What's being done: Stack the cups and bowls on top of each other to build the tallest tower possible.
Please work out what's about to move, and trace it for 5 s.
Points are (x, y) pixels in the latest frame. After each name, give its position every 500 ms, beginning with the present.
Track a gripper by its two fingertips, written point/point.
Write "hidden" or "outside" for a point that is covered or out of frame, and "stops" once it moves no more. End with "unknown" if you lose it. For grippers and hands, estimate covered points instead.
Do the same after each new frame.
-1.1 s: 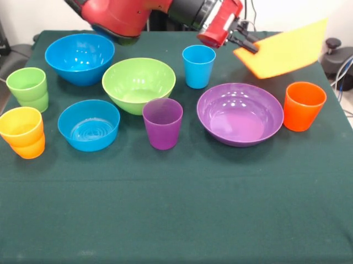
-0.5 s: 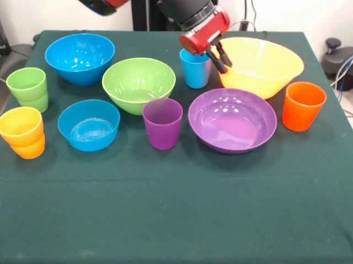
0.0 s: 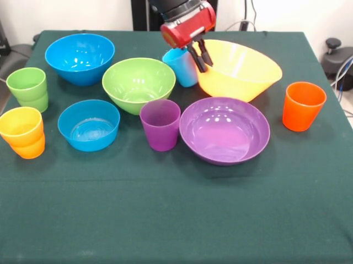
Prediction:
large yellow bowl: (237, 69) (218, 70) (217, 64) (215, 62) (213, 58) (214, 53) (213, 44) (202, 37) (187, 37) (172, 40) (166, 42)
blue cup: (181, 67) (161, 60) (157, 59) (157, 59) (157, 59) (157, 59) (157, 59) (157, 59) (157, 59) hidden hidden
robot gripper: (204, 71)/(211, 65) (196, 57)/(204, 51) (191, 49)/(200, 42) (187, 46)/(197, 39) (182, 42)/(191, 36) (180, 36)/(190, 29) (176, 29)/(186, 22) (163, 27)/(173, 20) (143, 30)/(152, 23) (125, 35)/(135, 27) (116, 38)/(126, 31)

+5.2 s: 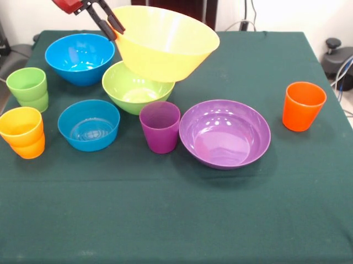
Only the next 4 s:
large yellow bowl: (164, 42) (160, 44) (154, 47) (151, 49) (145, 59) (139, 67) (136, 67) stops
robot gripper: (113, 39)/(123, 32) (109, 39)/(119, 32) (101, 42)/(111, 34) (98, 44)/(108, 37) (94, 47)/(109, 36) (92, 50)/(115, 32) (92, 51)/(120, 30) (90, 43)/(119, 23) (86, 24)/(118, 8)

